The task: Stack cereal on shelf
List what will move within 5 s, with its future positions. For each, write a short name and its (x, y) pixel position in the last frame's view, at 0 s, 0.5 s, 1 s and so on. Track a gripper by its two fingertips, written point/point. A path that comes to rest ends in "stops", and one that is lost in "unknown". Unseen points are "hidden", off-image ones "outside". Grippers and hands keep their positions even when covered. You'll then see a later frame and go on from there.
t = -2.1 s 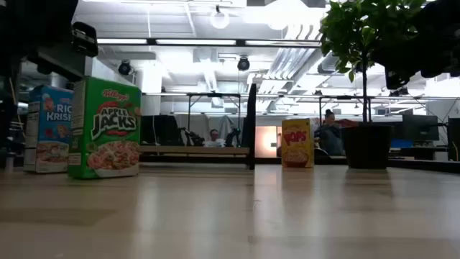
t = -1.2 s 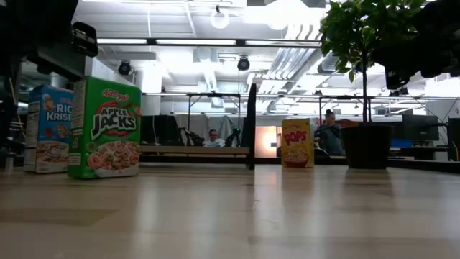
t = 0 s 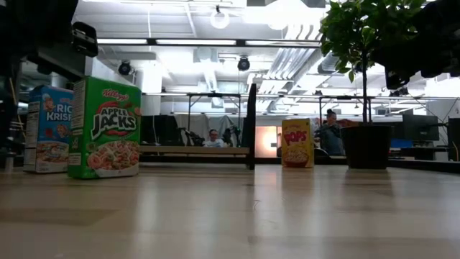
robot's right gripper: (371, 56)/(371, 56) (371, 56)/(371, 56) (371, 40)/(371, 41) outside outside/(364, 17) outside outside outside outside outside outside/(244, 2)

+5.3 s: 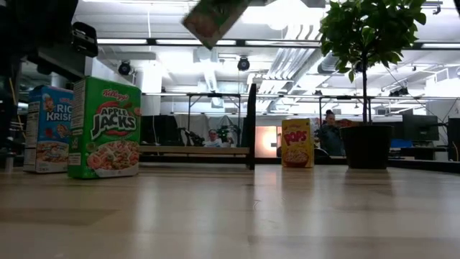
green Apple Jacks cereal box: (216, 14) (215, 63) (225, 93) (232, 105) (236, 112) (238, 118) (239, 120) (241, 122) stops
robot's right gripper: (216, 9)/(222, 16) (210, 62)/(214, 64) (226, 93)/(229, 95) (228, 104)/(229, 104) (240, 113)/(241, 112) (235, 112)/(237, 113) (232, 112)/(233, 110) (238, 119)/(239, 117) (237, 119)/(239, 117) (232, 112)/(236, 110) (227, 95)/(232, 95)

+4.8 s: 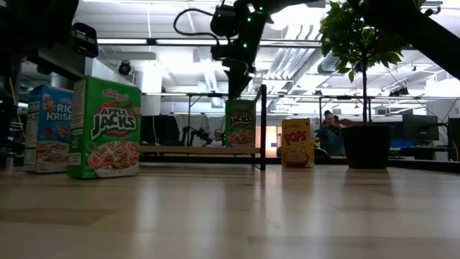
robot's left gripper: (77, 3)/(76, 2) (77, 3)/(76, 2) (77, 3)/(76, 2) (77, 3)/(76, 2) (77, 3)/(76, 2) outside (128, 1)/outside (133, 42)/(129, 9) (118, 77)/(132, 56) (117, 93)/(130, 77) (107, 116)/(117, 109)
robot's right gripper: (229, 100)/(233, 99) (216, 74)/(221, 82) (229, 57)/(229, 73) (271, 76)/(269, 93) (261, 5)/(259, 31) outside/(256, 20) (260, 17)/(259, 35) (263, 27)/(263, 46) (260, 40)/(261, 55) (257, 55)/(259, 68) (257, 55)/(259, 68)

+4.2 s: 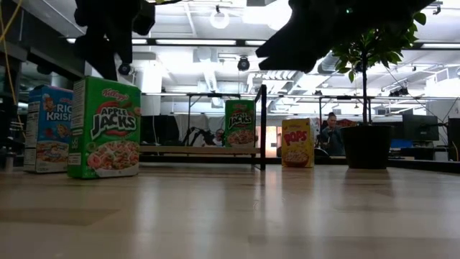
green Apple Jacks cereal box: (106, 127) (106, 127) (106, 127) (120, 119) (158, 98) (195, 77) (212, 88) (226, 106) (233, 116) (235, 120) (236, 120)
robot's left gripper: (117, 87)/(131, 69) (113, 100)/(126, 88) (106, 126)/(114, 122) (111, 126)/(117, 124) (146, 73)/(145, 64) (196, 62)/(194, 60) (226, 102)/(222, 104) (229, 103)/(226, 105) (230, 103)/(226, 106) (234, 86)/(232, 90) (203, 67)/(202, 64)
robot's right gripper: (257, 54)/(259, 67) (257, 55)/(259, 68) (257, 55)/(259, 68) (257, 55)/(259, 68) (255, 50)/(257, 64) (249, 5)/(250, 22) outside stops

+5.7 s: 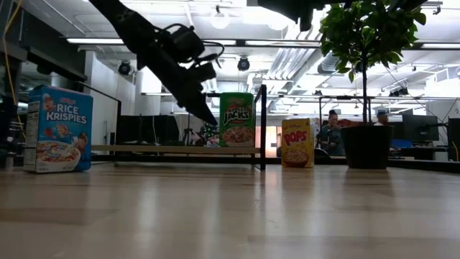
robot's left gripper: (216, 123)/(216, 123) (221, 126)/(221, 126) (194, 90)/(194, 90) outside outside outside stops
robot's right gripper: outside/(258, 1) outside/(258, 2) outside/(259, 4) outside/(259, 6) outside/(259, 4) outside/(259, 3) outside (304, 3)/(310, 29) (422, 27)/(436, 58) outside outside

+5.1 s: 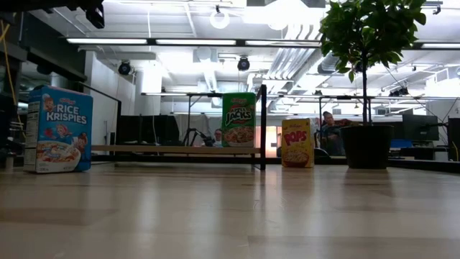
blue cereal box: hidden hidden hidden hidden hidden hidden hidden hidden (197, 68) (198, 107) (198, 108)
robot's right gripper: outside outside outside outside outside outside outside outside (192, 70)/(197, 72) (196, 102)/(201, 102) (196, 103)/(202, 104)

